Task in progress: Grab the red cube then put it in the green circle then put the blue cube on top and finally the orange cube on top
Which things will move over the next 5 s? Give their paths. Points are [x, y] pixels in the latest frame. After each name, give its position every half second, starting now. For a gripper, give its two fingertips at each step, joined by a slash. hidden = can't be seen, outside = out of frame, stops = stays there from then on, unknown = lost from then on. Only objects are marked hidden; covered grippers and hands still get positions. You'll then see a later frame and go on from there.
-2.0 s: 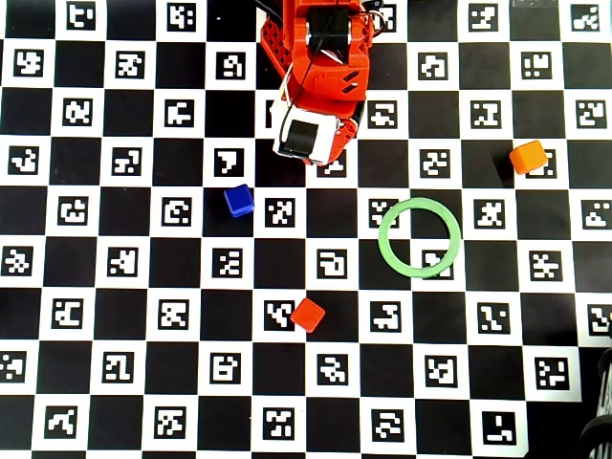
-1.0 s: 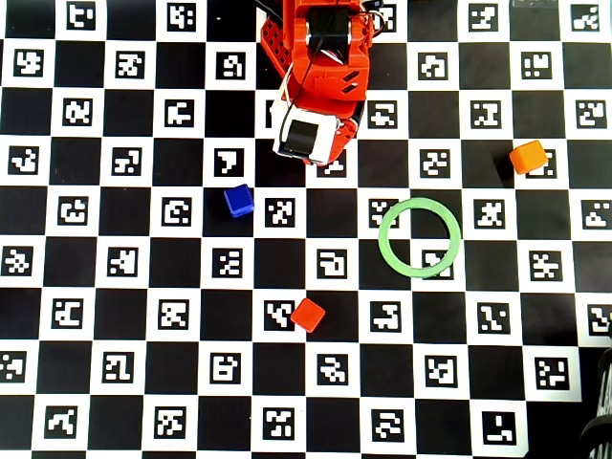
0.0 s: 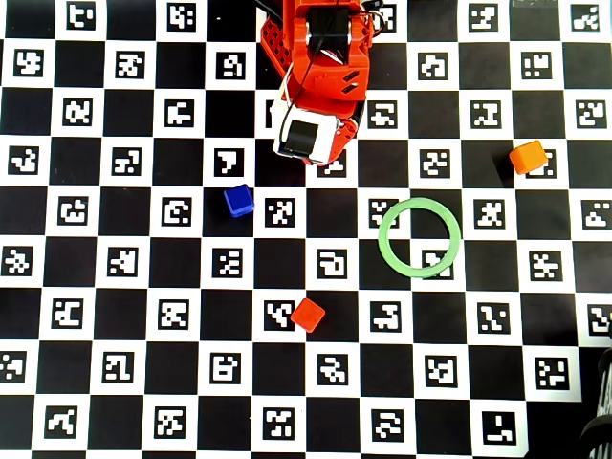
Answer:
red robot gripper: [305, 161]/[310, 163] [306, 161]/[310, 163] [312, 160]/[318, 163] [321, 163]/[328, 166] [330, 185]/[335, 201] [324, 262]/[326, 302] [321, 283]/[315, 349] [321, 297]/[310, 372] [313, 299]/[300, 371] [312, 301]/[297, 374] [313, 301]/[292, 372]

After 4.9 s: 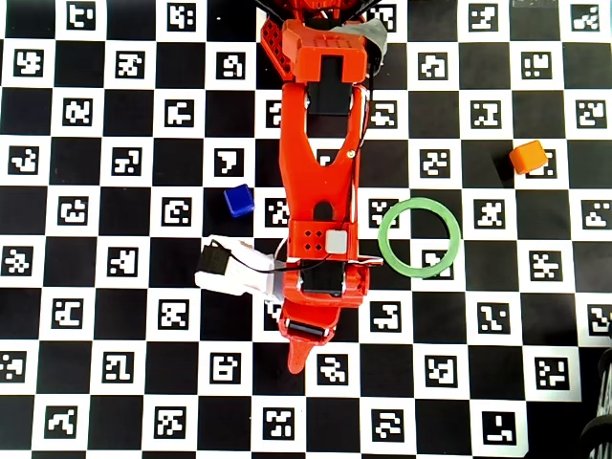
red robot gripper: [313, 301]/[294, 373] [315, 301]/[285, 368] [317, 302]/[282, 368] [314, 304]/[276, 371] [310, 294]/[283, 348] [307, 283]/[290, 325] [303, 273]/[297, 302] [382, 251]/[381, 281] [421, 241]/[422, 271] [429, 234]/[431, 263] [436, 227]/[437, 255]

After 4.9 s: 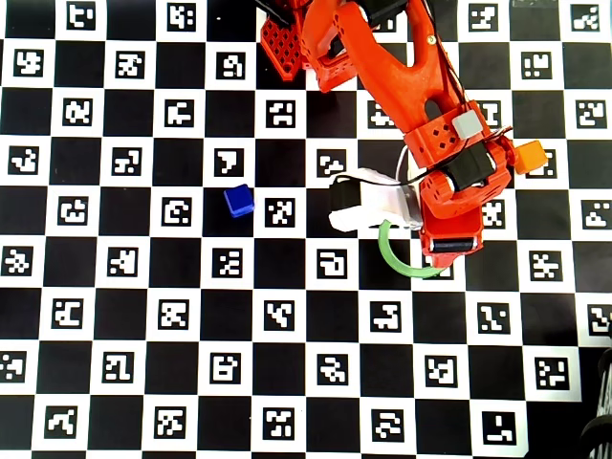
red robot gripper: [437, 229]/[439, 256] [430, 222]/[432, 250] [428, 222]/[430, 250] [428, 224]/[429, 252] [422, 222]/[424, 250] [421, 221]/[423, 250] [421, 221]/[423, 261] [417, 219]/[417, 265] [415, 218]/[414, 277] [369, 216]/[369, 280] [303, 204]/[299, 273]

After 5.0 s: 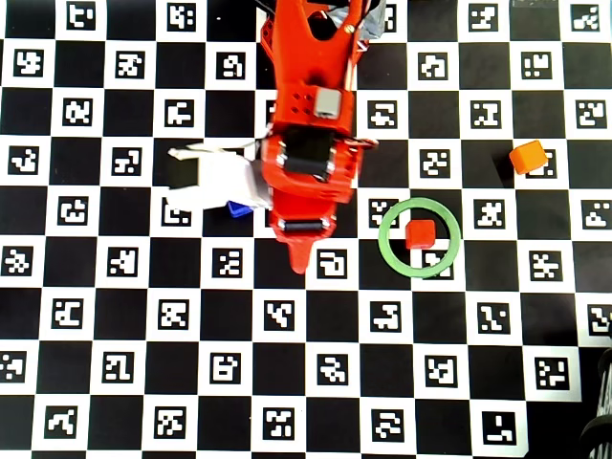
red robot gripper: [303, 204]/[299, 273] [255, 182]/[255, 250] [242, 175]/[242, 240] [240, 180]/[239, 247] [238, 184]/[237, 253] [237, 186]/[238, 255] [235, 188]/[244, 258] [235, 188]/[255, 257] [235, 187]/[255, 249] [235, 187]/[246, 223] [235, 187]/[240, 216]

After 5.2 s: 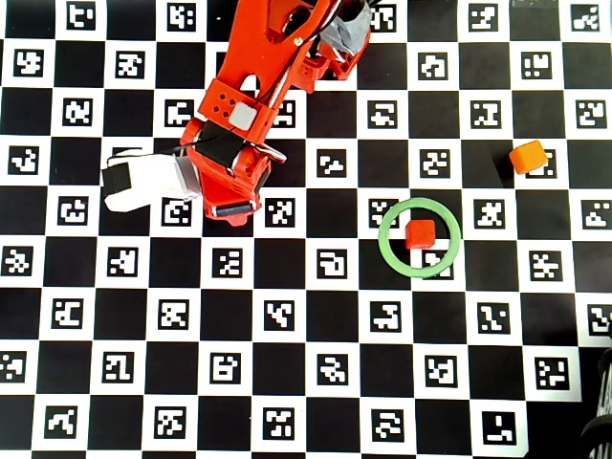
red robot gripper: [234, 187]/[239, 216] [290, 211]/[288, 241] [403, 231]/[402, 261] [426, 229]/[425, 258] [435, 226]/[433, 256] [433, 224]/[432, 253] [433, 222]/[433, 251] [435, 219]/[436, 248] [434, 217]/[436, 247] [430, 218]/[431, 248] [427, 217]/[428, 246]

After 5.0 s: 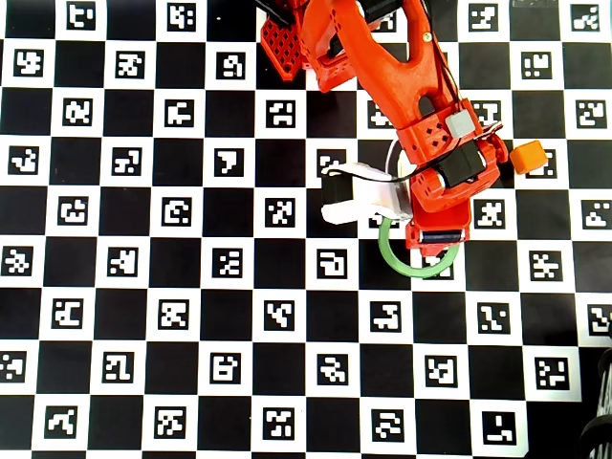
red robot gripper: [427, 217]/[428, 246] [426, 217]/[427, 246] [422, 218]/[423, 247] [422, 218]/[423, 248] [422, 217]/[423, 268] [419, 213]/[415, 265] [432, 209]/[433, 274] [455, 191]/[462, 263] [515, 157]/[528, 226] [563, 134]/[580, 201] [554, 131]/[570, 195]

